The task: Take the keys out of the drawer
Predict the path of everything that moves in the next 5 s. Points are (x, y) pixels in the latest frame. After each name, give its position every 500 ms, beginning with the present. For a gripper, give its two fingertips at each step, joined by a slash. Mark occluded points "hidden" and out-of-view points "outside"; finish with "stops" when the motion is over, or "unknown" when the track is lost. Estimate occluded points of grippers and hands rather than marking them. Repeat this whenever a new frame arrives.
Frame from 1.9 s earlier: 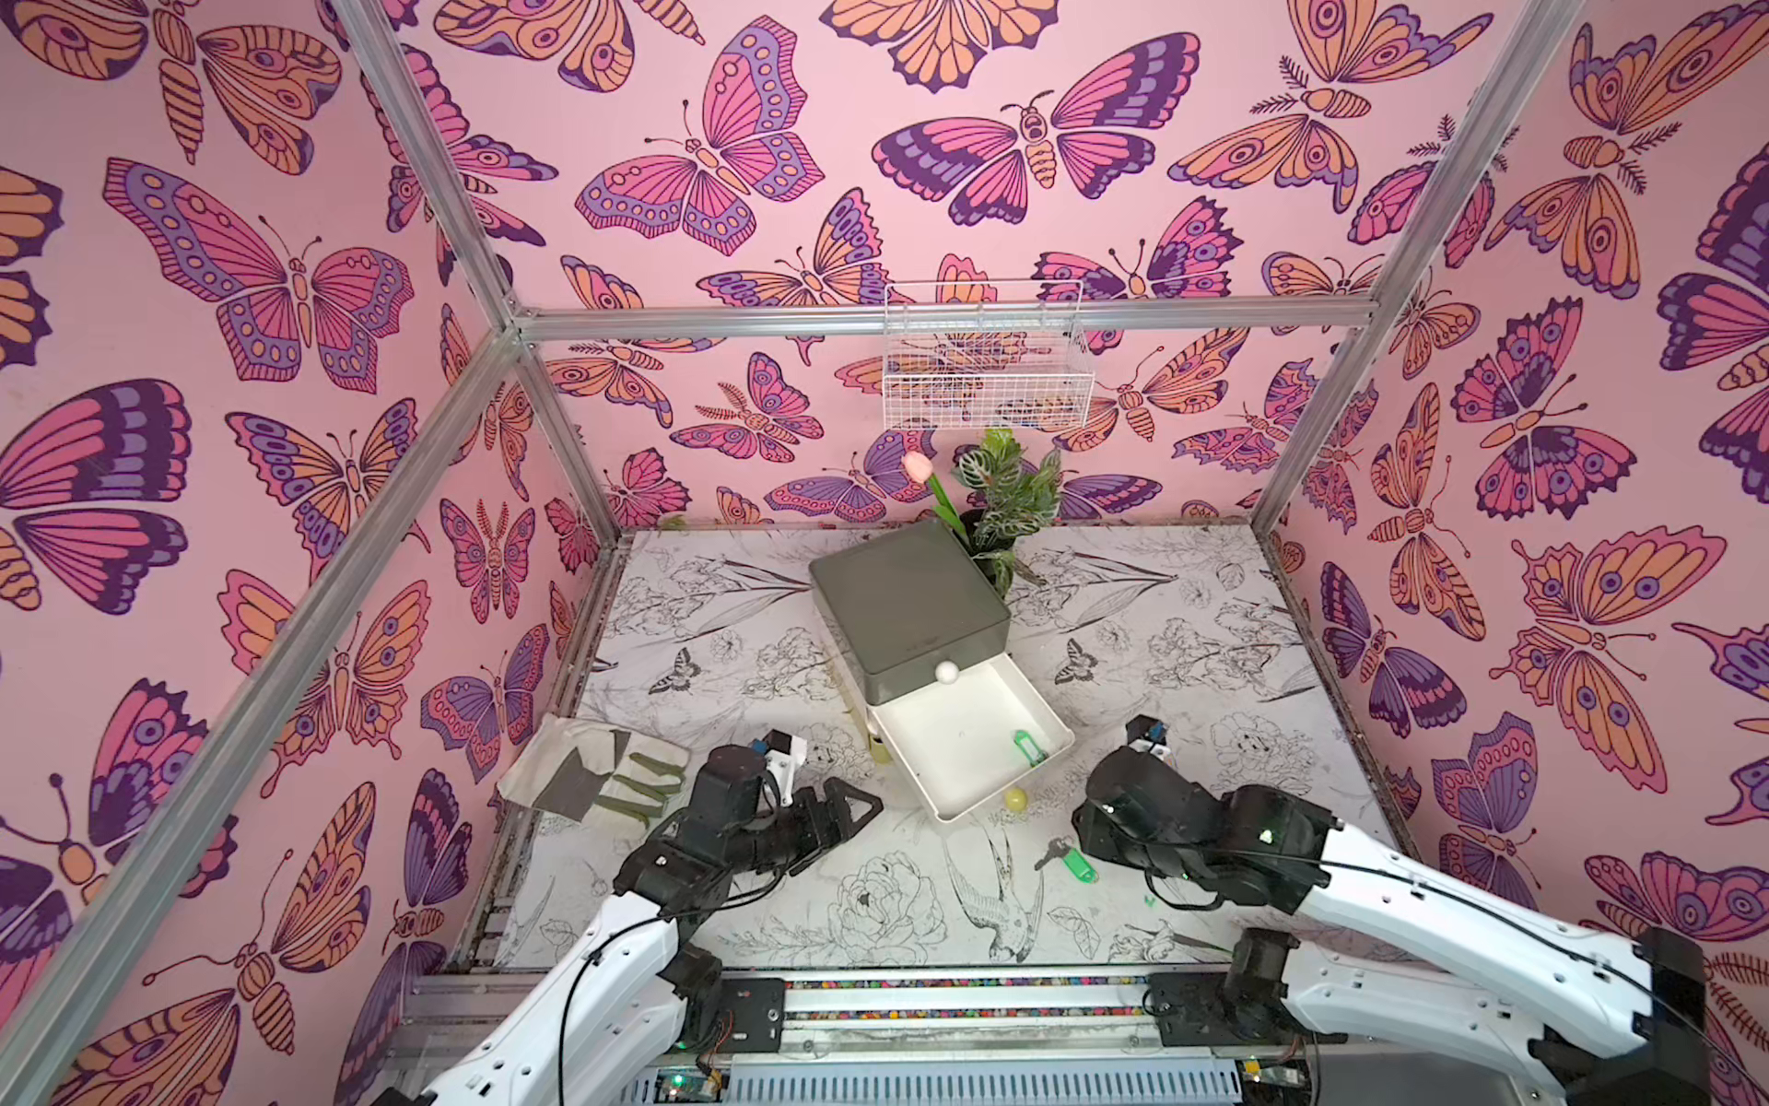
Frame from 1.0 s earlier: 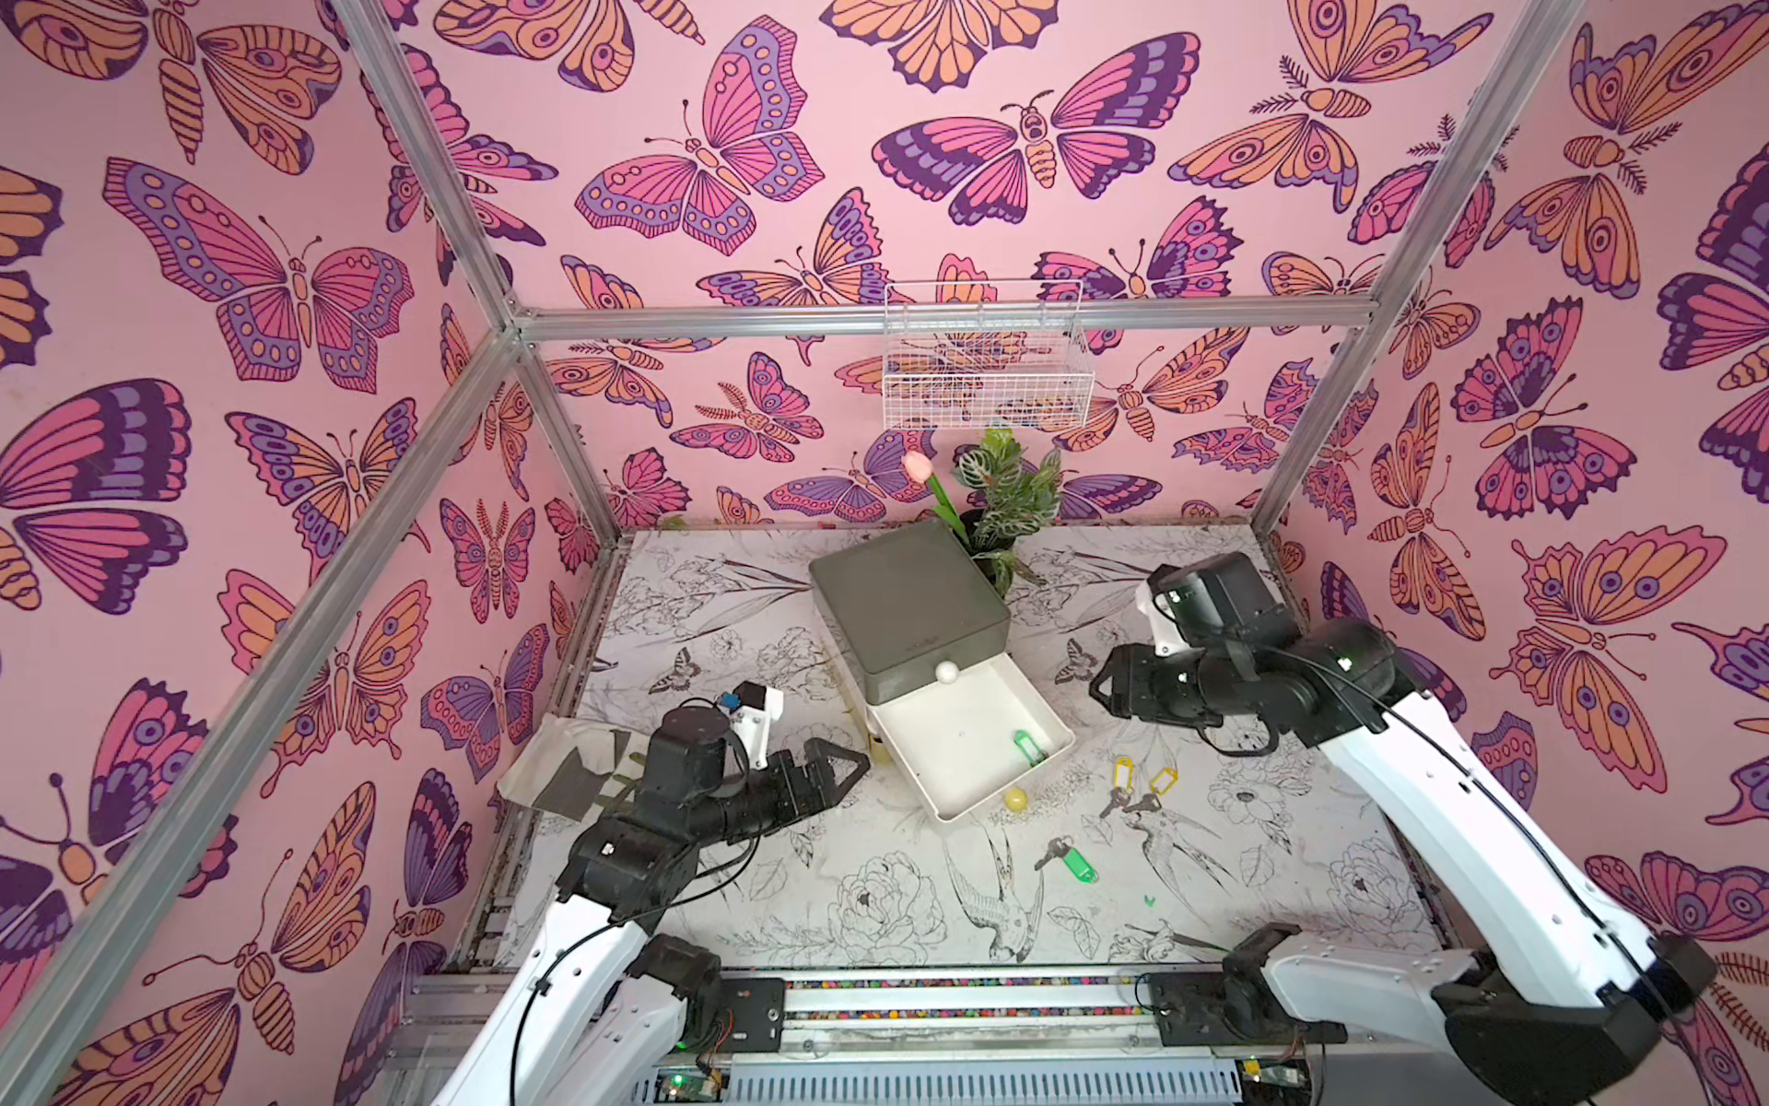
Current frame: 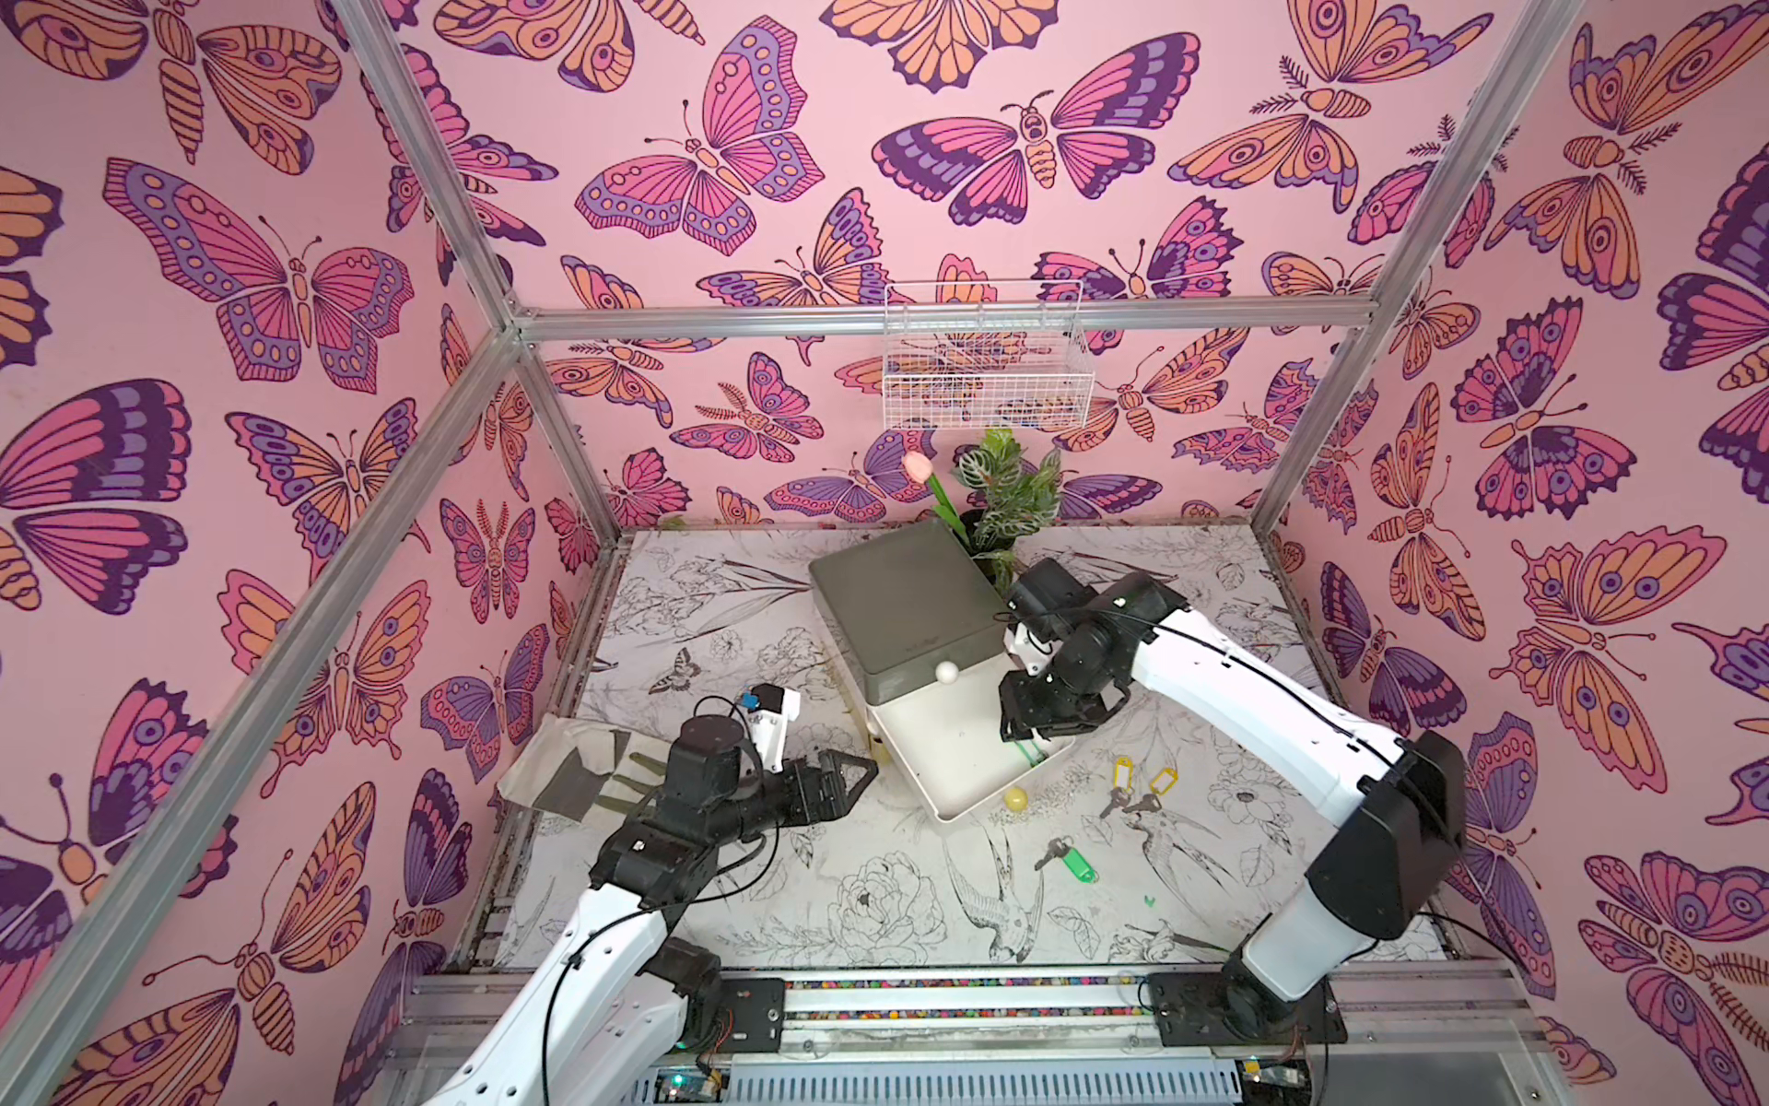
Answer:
key with green tag: (1028, 749) (1029, 749) (1034, 747) hidden (1030, 742) (1026, 734) (1017, 727) (1019, 729) (1020, 730) (1022, 730) (1028, 707)
robot's right gripper: (1002, 737)/(1039, 734) (1006, 748)/(1043, 742) (1012, 748)/(1046, 739) (1014, 743)/(1031, 738) (1018, 741)/(1027, 738) (1016, 728)/(1022, 726) (1007, 691)/(1012, 690) (995, 704)/(1026, 699) (1005, 721)/(1028, 716) (1017, 721)/(1021, 720) (1020, 700)/(1023, 700)

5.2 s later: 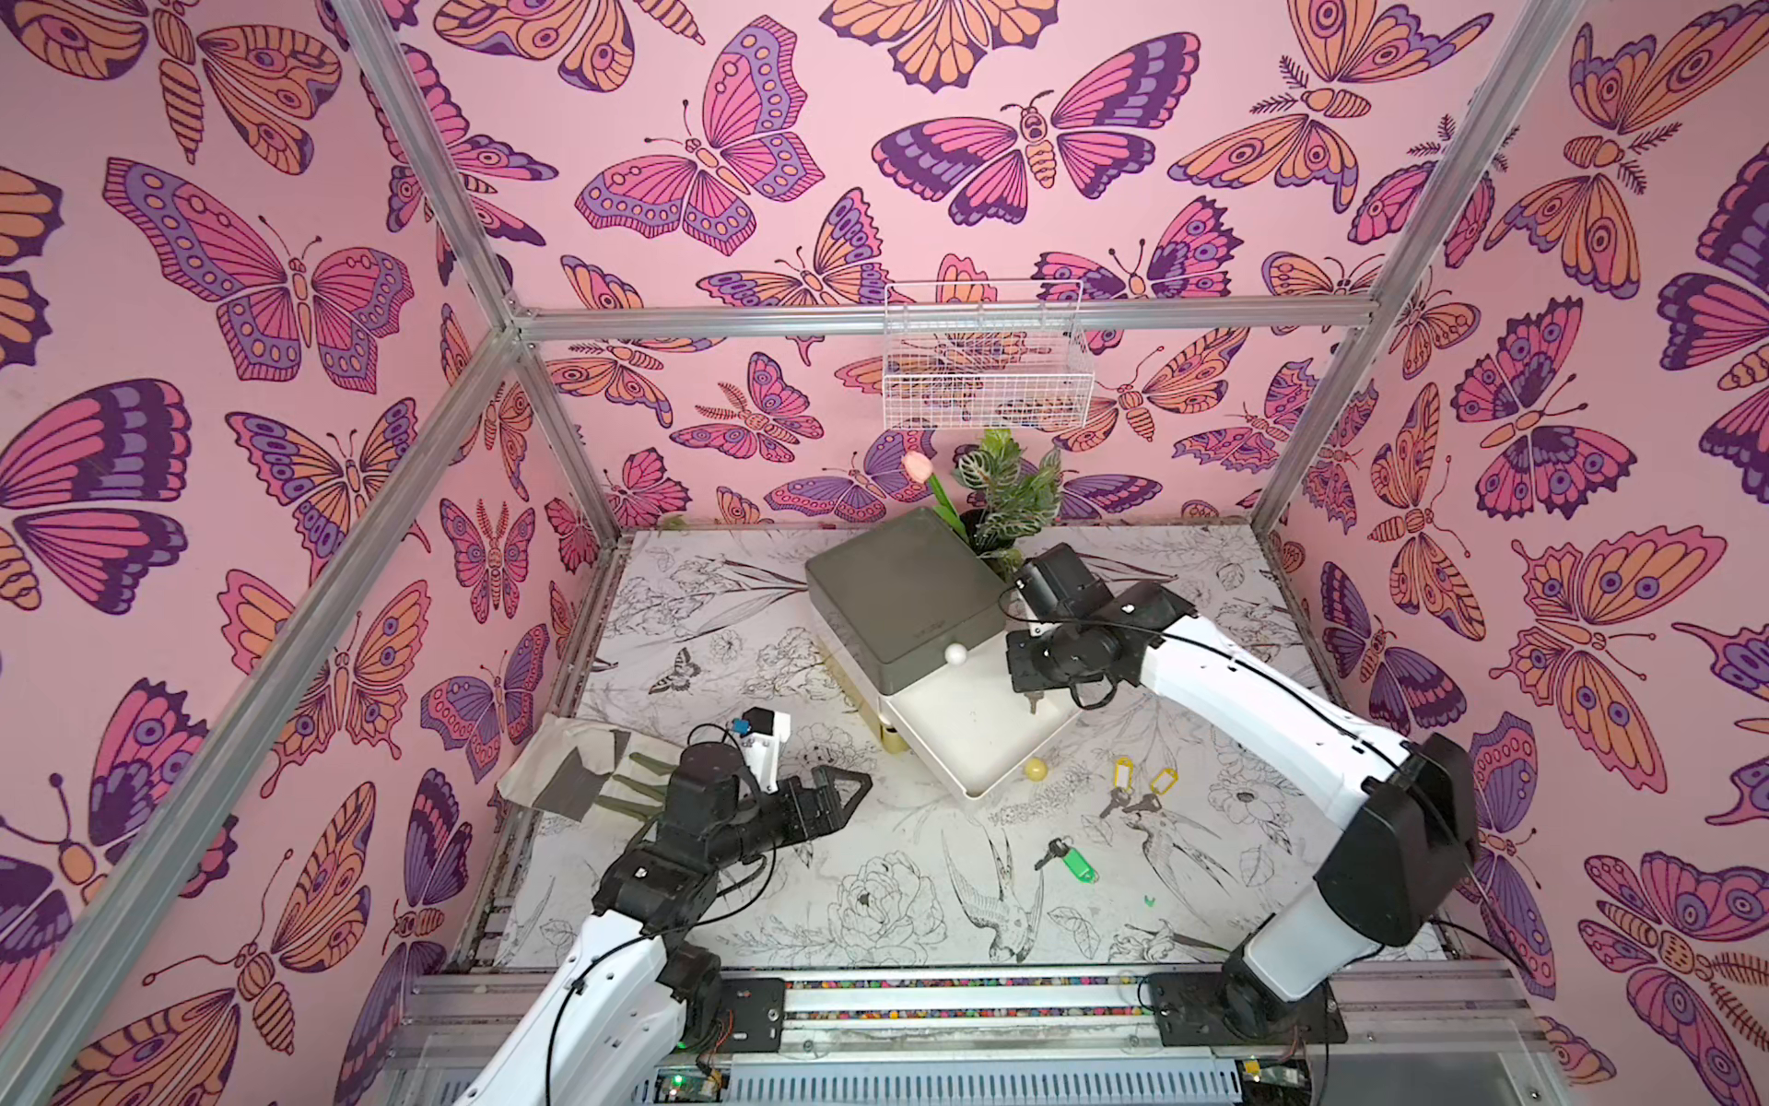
white drawer with yellow knob: (981, 711) (981, 711) (981, 711) (981, 711) (981, 711) (981, 711) (981, 711) (981, 711) (966, 702) (940, 674) (917, 646)
key with green tag: (1031, 694) (1081, 760) (1111, 819) (1102, 852) (1083, 855) stops
robot's left gripper: (823, 795)/(868, 780) (844, 786)/(887, 773) (859, 787)/(903, 782) (852, 787)/(896, 778) (847, 783)/(892, 773) (829, 728)/(877, 715) (863, 587)/(909, 561) (890, 597)/(930, 568) stops
robot's right gripper: (1023, 669)/(1025, 669) (1085, 679)/(1088, 679) (1113, 802)/(1116, 803) (1106, 838)/(1108, 838) (1086, 840)/(1089, 841) (1083, 839)/(1108, 846) (1064, 793)/(1091, 801) (1053, 794)/(1080, 802) (1027, 754)/(1053, 763) (1000, 715)/(1026, 724) (968, 686)/(993, 697)

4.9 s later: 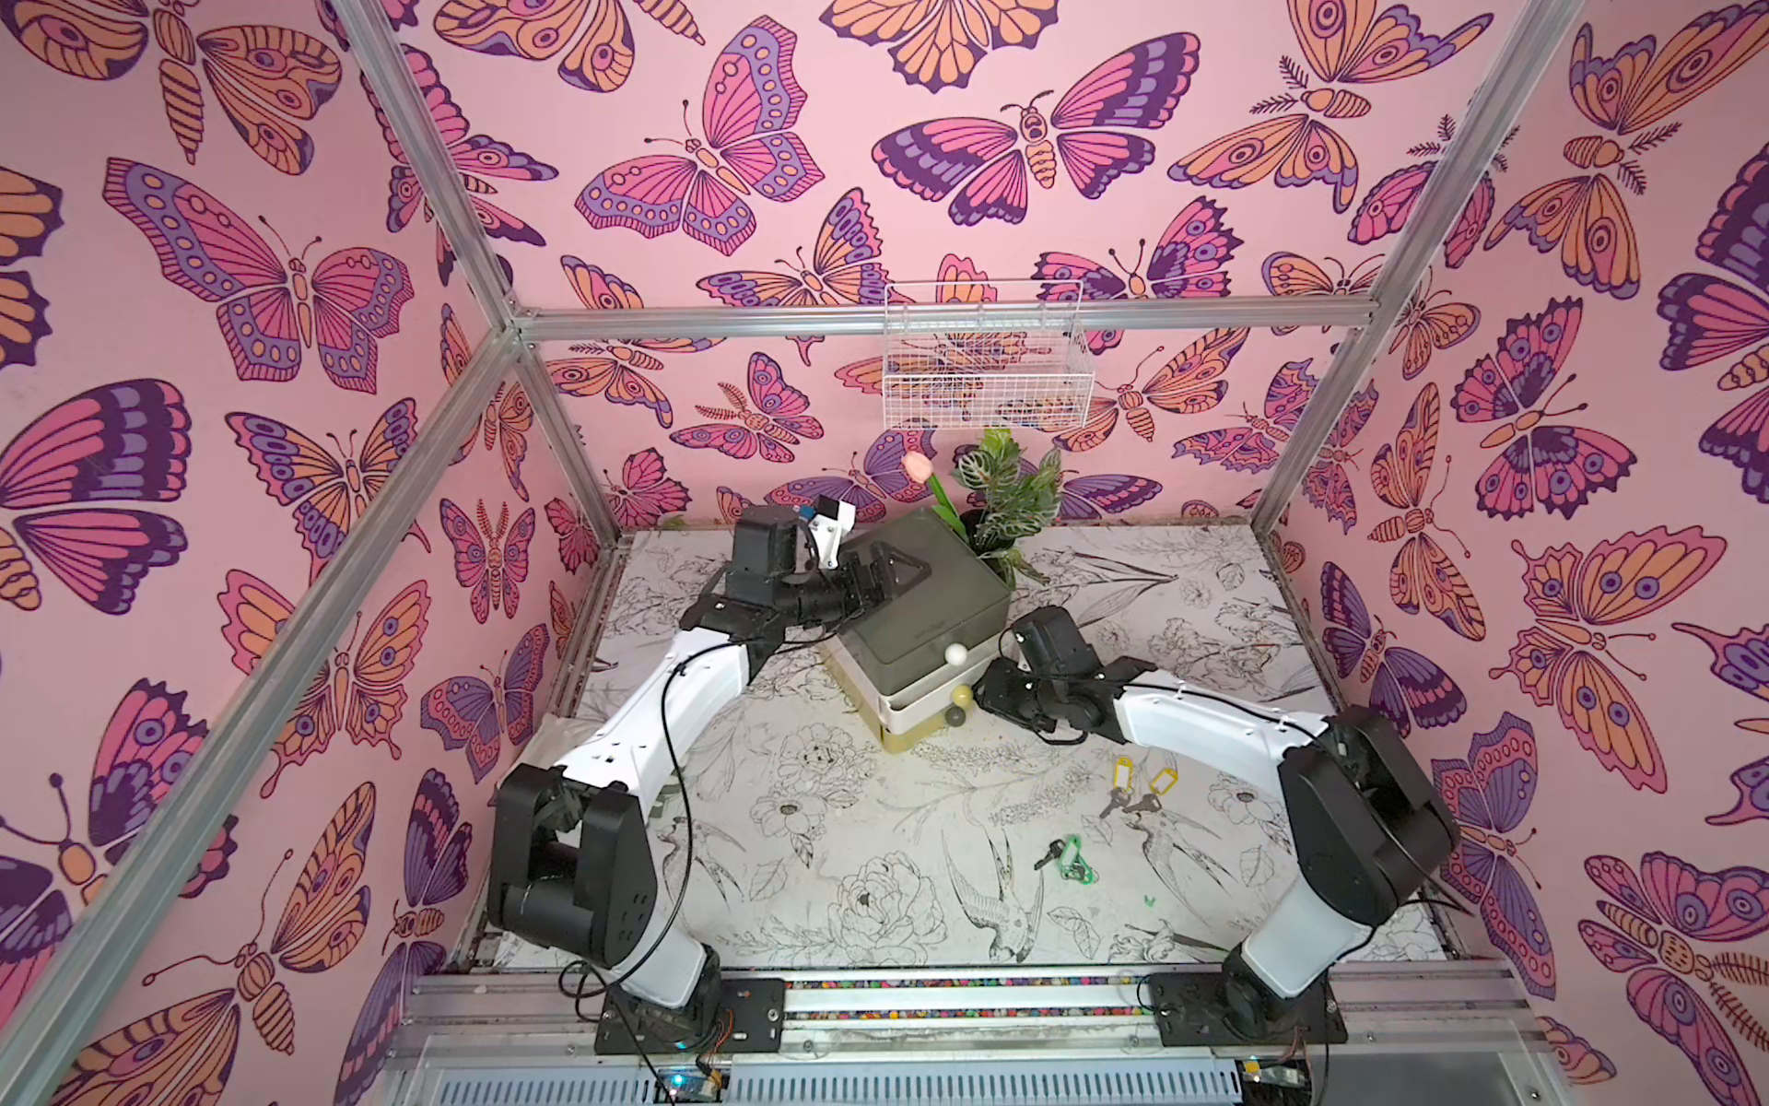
yellow drawer with gray knob: (915, 669) (915, 669) (915, 669) (915, 669) (914, 669) (912, 666) (925, 681) (954, 713) (970, 734) stops
key with blue tag: hidden hidden hidden hidden hidden hidden hidden (970, 717) (989, 739) stops
robot's right gripper: (972, 691)/(997, 702) (964, 681)/(989, 695) (987, 705)/(1012, 721) (966, 727)/(984, 746) (952, 714)/(968, 732) (945, 707)/(954, 718) (958, 719)/(967, 730) (997, 759)/(1007, 769) (1018, 780)/(1029, 790) (1034, 791)/(1054, 805) (1038, 734)/(1065, 741)

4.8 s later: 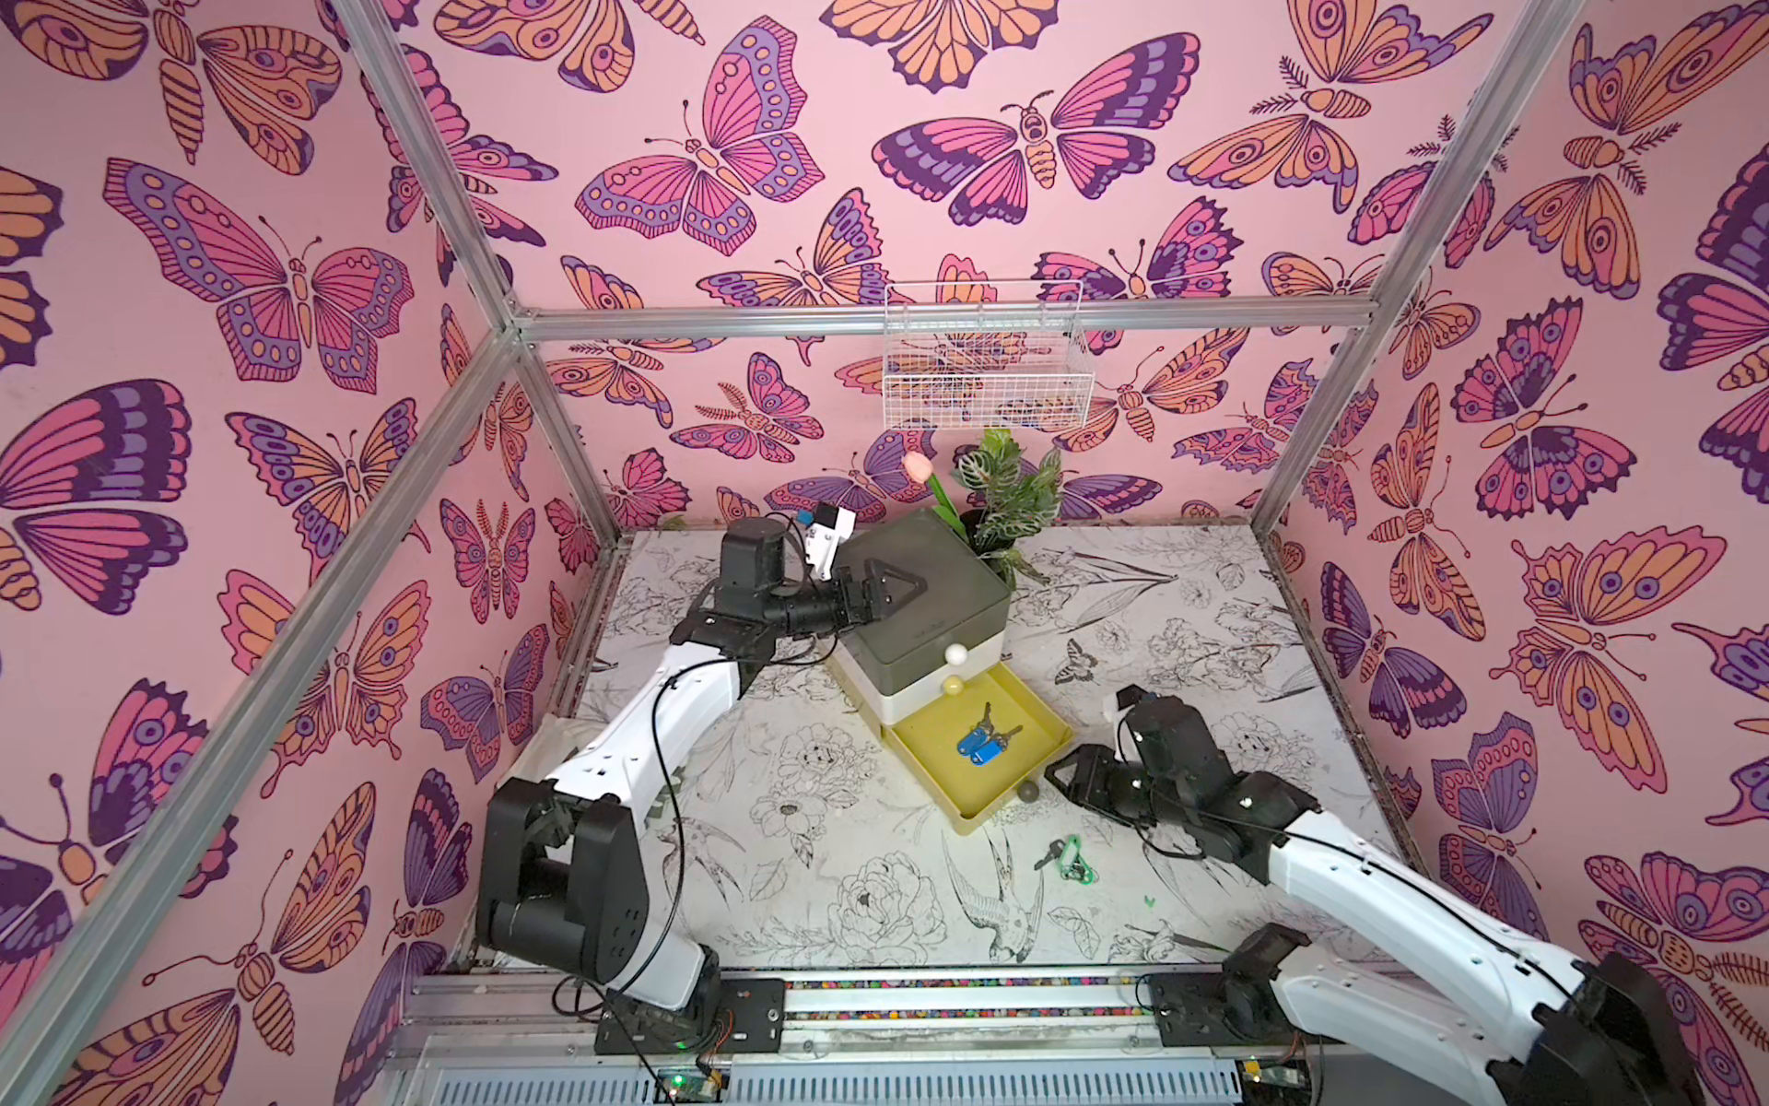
robot's left gripper: (893, 604)/(928, 587) (873, 610)/(908, 588) (838, 646)/(874, 626) (828, 712)/(875, 700) (799, 736)/(853, 735) stops
robot's right gripper: (1046, 772)/(1070, 784) (1019, 730)/(1048, 733) (994, 739)/(1022, 740) (986, 747)/(1013, 747) (991, 749)/(1012, 749) (990, 748)/(1009, 748) (990, 748)/(1008, 748) (989, 742)/(1010, 741) (994, 743)/(1006, 742) (1000, 739)/(1002, 739) (1004, 704)/(1005, 704)

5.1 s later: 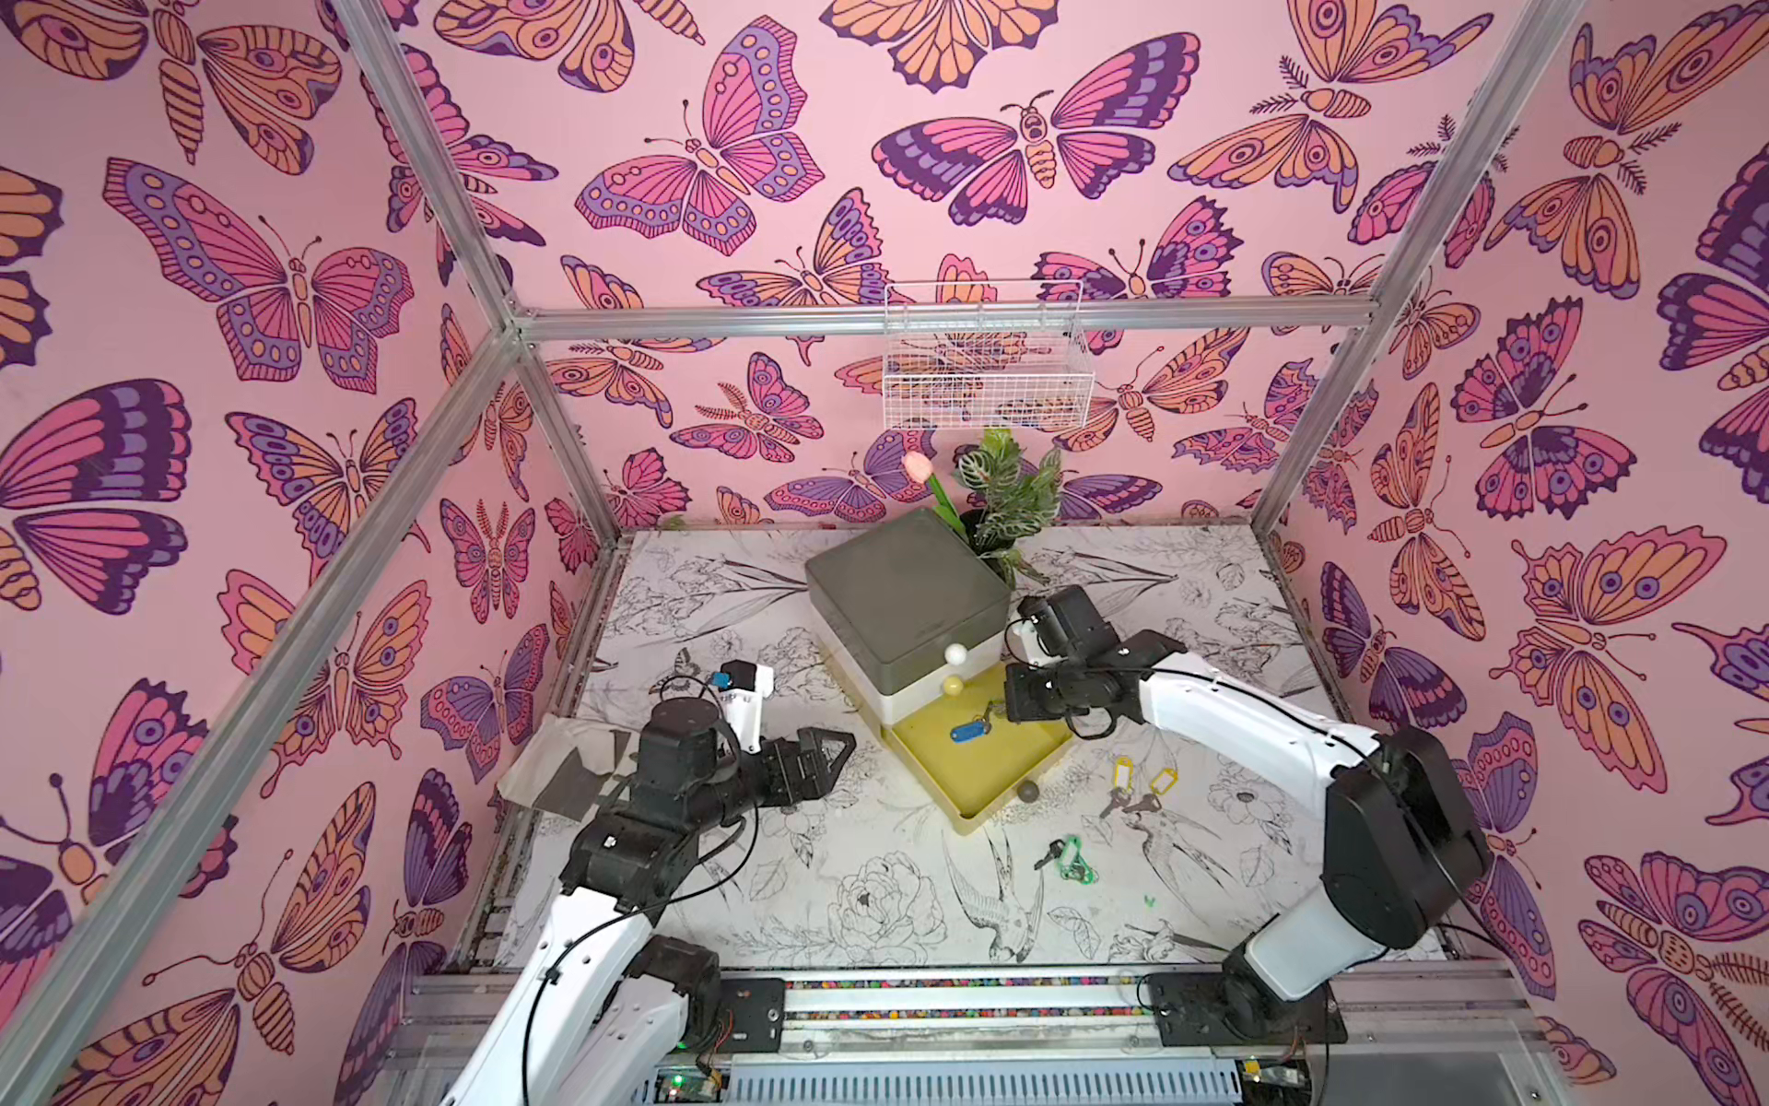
key with blue tag: (1012, 711) (1053, 721) (1056, 785) (1019, 854) (1002, 877) stops
robot's left gripper: (798, 747)/(853, 739) (805, 737)/(856, 727) (812, 738)/(859, 731) (809, 755)/(856, 747) (806, 769)/(853, 760) (803, 770)/(851, 760) (799, 771)/(847, 761) (800, 737)/(849, 726) (815, 661)/(864, 647) (836, 632)/(882, 614) (869, 615)/(913, 595)
robot's right gripper: (1007, 701)/(1008, 701) (1056, 691)/(1057, 691) (1060, 761)/(1061, 761) (999, 845)/(1000, 844) (986, 859)/(987, 859) (1003, 878)/(1008, 876) (997, 874)/(1017, 868) (1016, 780)/(1050, 776) (996, 742)/(1031, 740) (981, 733)/(1014, 732) (974, 720)/(1005, 721)

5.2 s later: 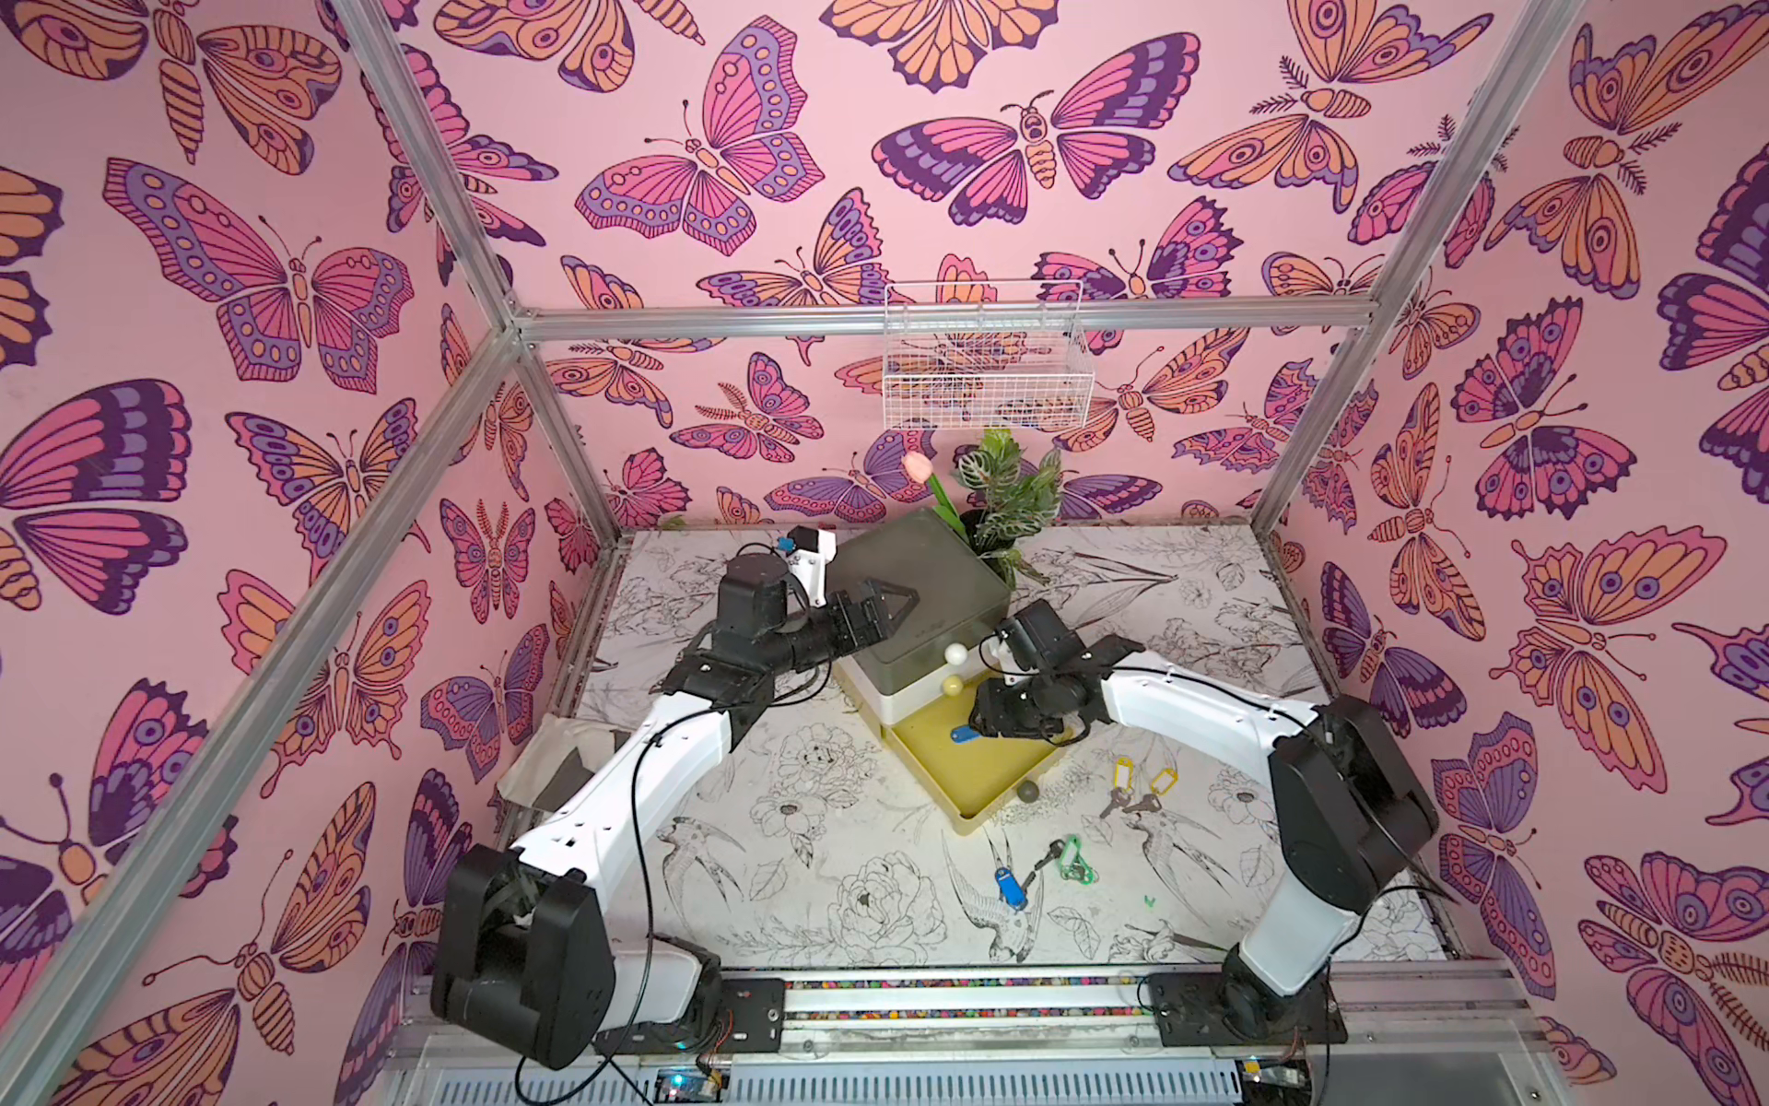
key with blue tag: (973, 727) (973, 727) (973, 727) (970, 722) (969, 721) (970, 722) (970, 722) (972, 720) (979, 724) (993, 718) (1003, 703)
robot's right gripper: (970, 723)/(1000, 725) (972, 737)/(998, 738) (974, 729)/(996, 728) (972, 720)/(989, 718) (983, 713)/(984, 713) (983, 696)/(997, 694) (963, 717)/(985, 712) (966, 707)/(983, 702) (982, 705)/(983, 705) (999, 699)/(999, 699) (1007, 680)/(1008, 679)

